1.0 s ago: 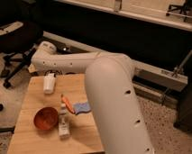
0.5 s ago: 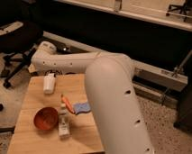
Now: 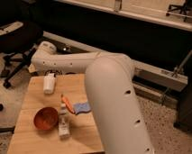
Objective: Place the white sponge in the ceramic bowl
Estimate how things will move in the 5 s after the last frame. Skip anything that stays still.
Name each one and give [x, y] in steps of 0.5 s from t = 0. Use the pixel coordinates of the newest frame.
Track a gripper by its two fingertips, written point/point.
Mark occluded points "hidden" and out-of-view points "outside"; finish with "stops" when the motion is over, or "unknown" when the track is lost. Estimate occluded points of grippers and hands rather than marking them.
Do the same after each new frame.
robot's right gripper: [30, 71]/[50, 64] [30, 71]/[50, 65] [30, 71]/[50, 65] [38, 72]/[56, 62] [52, 72]/[68, 59] [62, 81]/[77, 67] [73, 84]/[88, 70] [73, 84]/[88, 70] [75, 87]/[87, 70] [87, 101]/[91, 81] [86, 109]/[85, 89]

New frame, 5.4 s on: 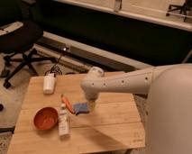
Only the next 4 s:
blue sponge: [83, 108] [83, 108] [83, 108] [81, 107] [77, 103] [70, 94] [54, 109] [42, 118] [41, 117]
robot's right gripper: [90, 109]/[87, 91] [87, 111]/[85, 93] [84, 112]/[83, 98] [82, 110]/[81, 100] [78, 107]/[77, 96] [71, 99]/[71, 87] [57, 113]/[55, 101] [49, 124]/[42, 108] [46, 122]/[39, 104]

